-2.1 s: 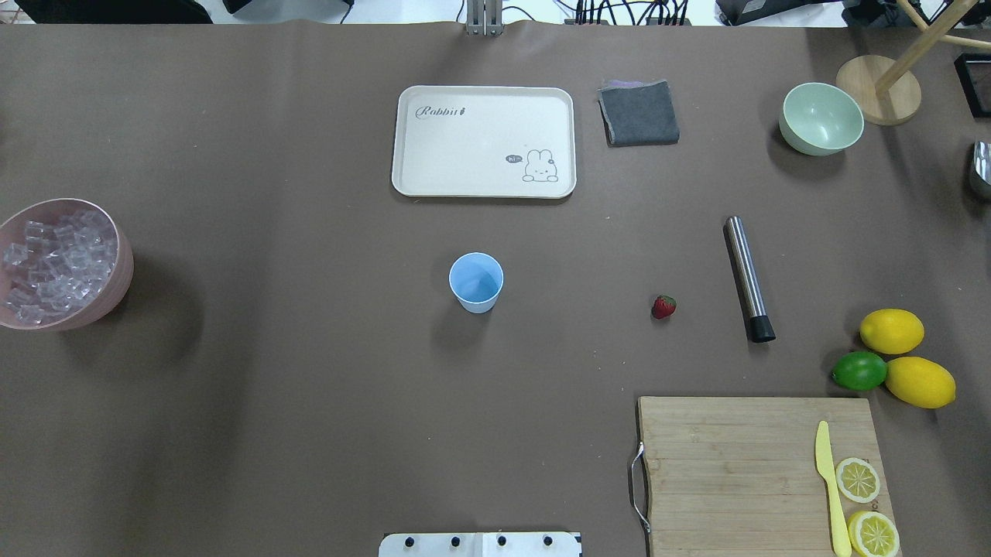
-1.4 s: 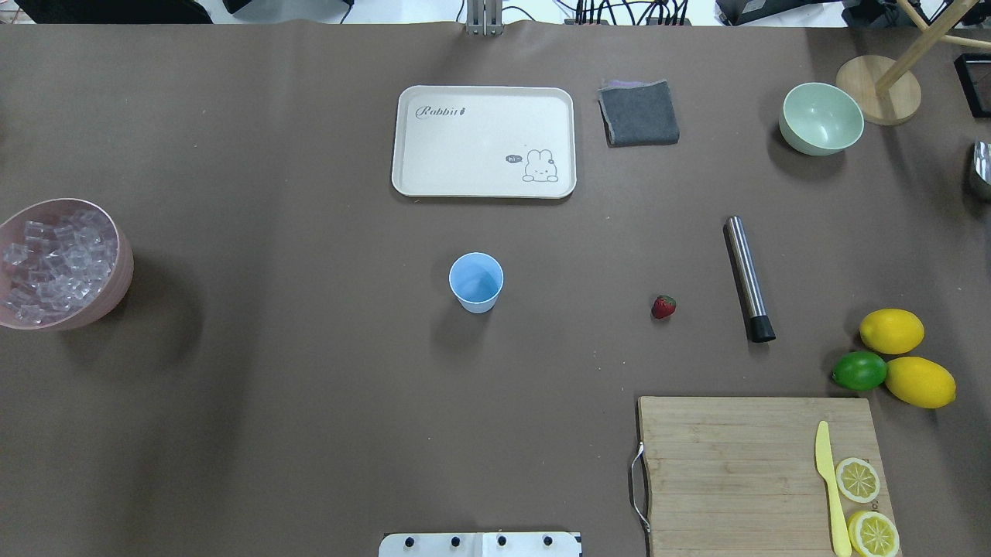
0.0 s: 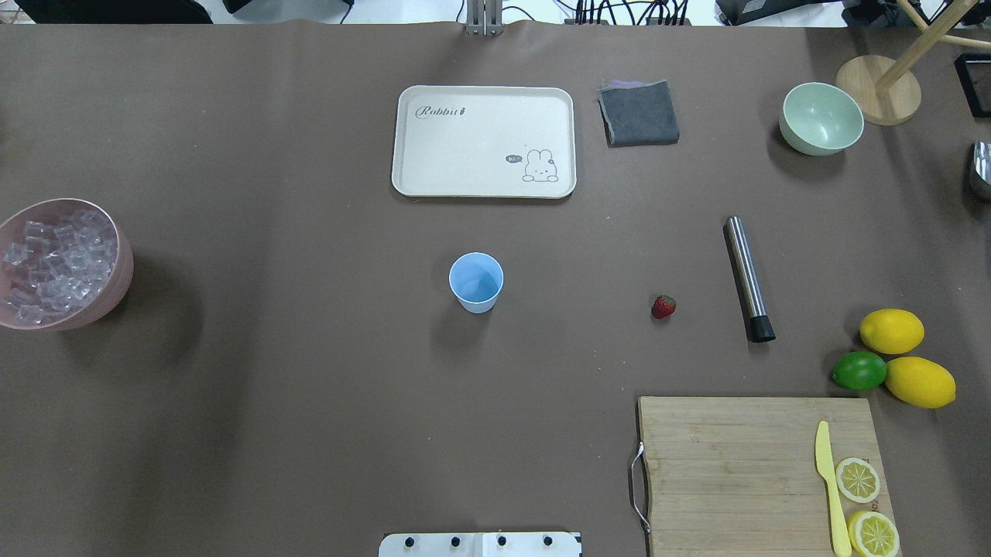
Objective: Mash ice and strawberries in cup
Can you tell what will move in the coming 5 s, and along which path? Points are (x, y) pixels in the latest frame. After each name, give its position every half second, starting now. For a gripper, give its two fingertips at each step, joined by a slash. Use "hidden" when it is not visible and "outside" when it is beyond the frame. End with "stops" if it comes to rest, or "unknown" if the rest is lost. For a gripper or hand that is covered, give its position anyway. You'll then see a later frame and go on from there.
robot's left gripper: outside outside outside outside outside outside/(53, 243) (37, 254)/(89, 264) (50, 260)/(84, 270) (59, 255)/(93, 265) (69, 253)/(96, 261) (75, 256)/(87, 260)

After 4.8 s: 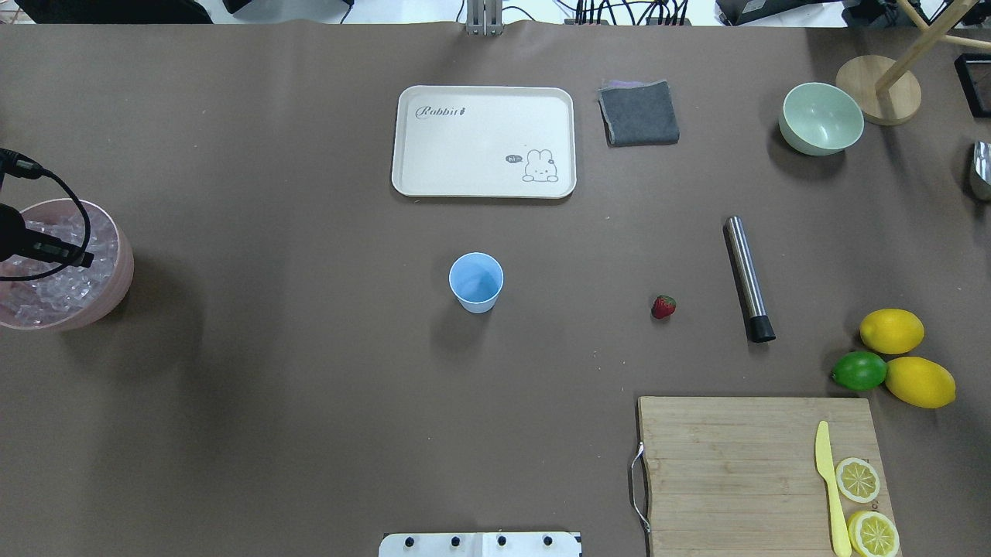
clear ice cube: (85, 268) (90, 253) (117, 220) (256, 210) (399, 242) (436, 258) (457, 271) (478, 284) stops
robot's left gripper: (76, 256)/(90, 260) (77, 251)/(89, 255) (117, 207)/(130, 210) (253, 202)/(265, 201) (402, 234)/(414, 231) (458, 255)/(471, 251) (449, 268)/(486, 257) (397, 283)/(456, 276) (253, 254)/(315, 267) (112, 226)/(168, 254) (34, 227)/(84, 261)

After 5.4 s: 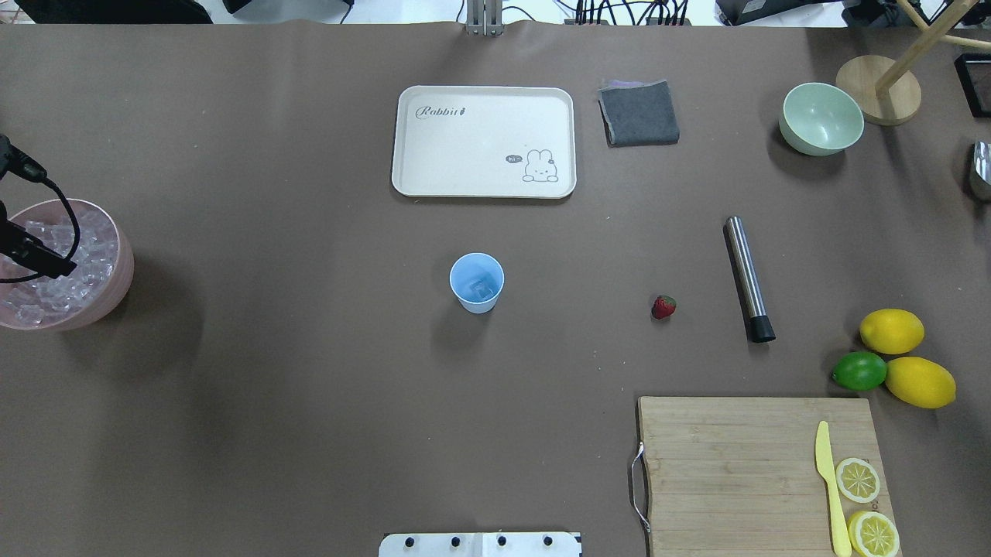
robot's left gripper: (21, 235)/(69, 269) (21, 243)/(71, 271) (35, 256)/(83, 277) (33, 270)/(81, 288) (38, 272)/(85, 291) (42, 274)/(89, 293) (51, 276)/(90, 293) (51, 277)/(87, 293) (57, 279)/(86, 292) stops

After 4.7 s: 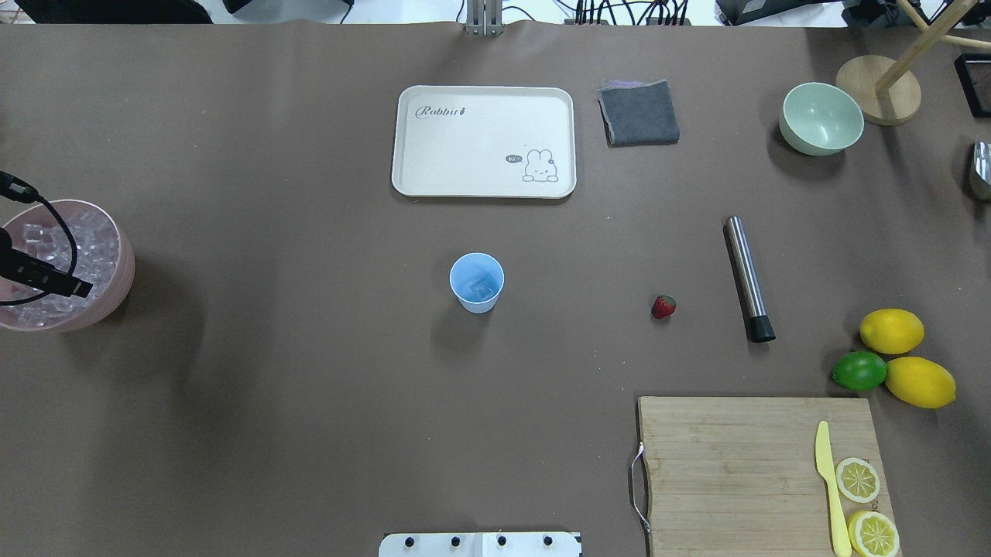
clear ice cube: (84, 292) (81, 289) (72, 269) (99, 223) (127, 176) (231, 200) (347, 233) (463, 267) (479, 278) (476, 285) (474, 289)
robot's left gripper: (64, 280)/(87, 290) (65, 278)/(88, 289) (48, 255)/(71, 265) (40, 213)/(62, 225) (101, 169)/(126, 171) (251, 183)/(277, 178) (392, 233)/(420, 225) (457, 275)/(485, 266) (460, 279)/(488, 270) (448, 281)/(491, 266) (437, 281)/(491, 262)

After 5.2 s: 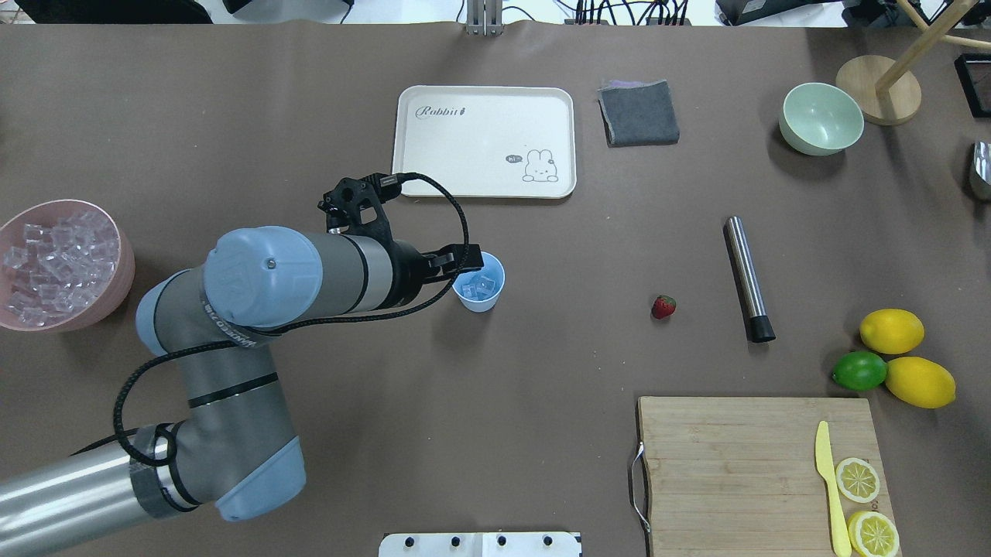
red strawberry: (663, 306) (663, 306) (663, 306) (663, 306) (663, 306) (663, 306) (663, 306) (663, 306) (663, 306) hidden (590, 266)
robot's left gripper: (414, 278)/(470, 263) (247, 242)/(310, 248) outside/(41, 222) outside outside outside outside outside outside stops
robot's right gripper: outside outside outside (959, 190)/outside (762, 210)/(830, 217) (657, 256)/(718, 257) (637, 288)/(694, 287) (642, 304)/(699, 302) (638, 312)/(691, 311) (647, 318)/(668, 318) (618, 300)/(634, 300)

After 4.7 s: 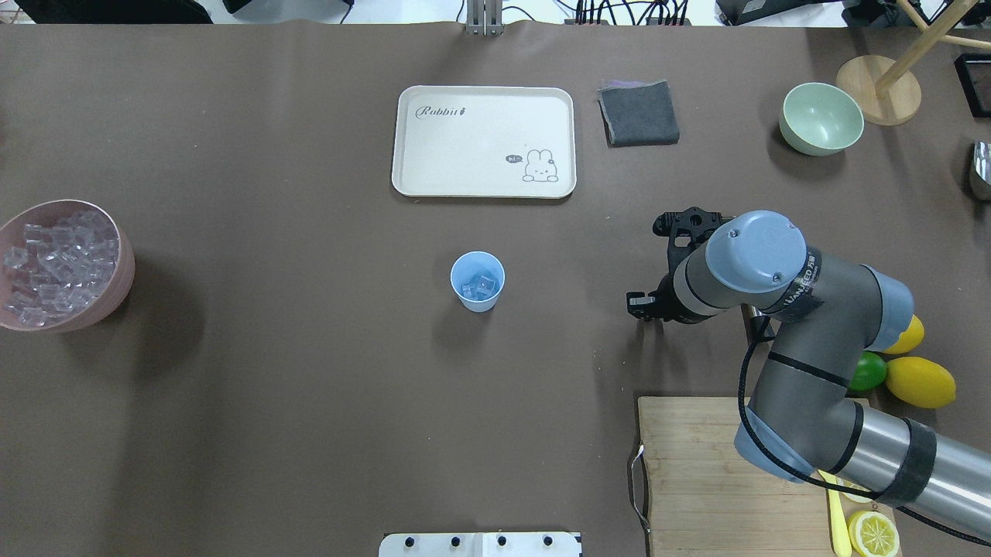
red strawberry: hidden (590, 266) hidden hidden hidden (472, 266) hidden (472, 280) stops
robot's right gripper: (644, 316)/(659, 316) (591, 284)/(607, 283) (513, 255)/(529, 254) (482, 278)/(499, 276) (464, 278)/(480, 276) (457, 274)/(488, 270) (472, 281)/(534, 275) (587, 254)/(648, 248) (676, 237)/(737, 233) (707, 205)/(765, 200) (715, 233)/(771, 227)

